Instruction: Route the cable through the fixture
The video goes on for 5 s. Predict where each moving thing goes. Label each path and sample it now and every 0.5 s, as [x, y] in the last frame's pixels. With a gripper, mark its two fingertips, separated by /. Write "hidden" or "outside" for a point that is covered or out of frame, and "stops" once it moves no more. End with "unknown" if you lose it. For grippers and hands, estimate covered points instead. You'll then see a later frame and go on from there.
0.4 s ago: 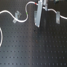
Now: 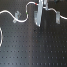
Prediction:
white cable with colored bands: [27, 13] [28, 13] [28, 13] [29, 13] [29, 13] [30, 13] [31, 13] [30, 13] [30, 13] stops
robot gripper: [47, 10]/[47, 9] [50, 9]/[50, 8] [52, 9]/[53, 7] [52, 7]/[53, 5] [50, 4]/[50, 3] [54, 3]/[54, 2] [58, 3]/[58, 2] [55, 6]/[56, 5] [54, 7]/[55, 6] [53, 8]/[54, 7] [52, 8]/[53, 7]

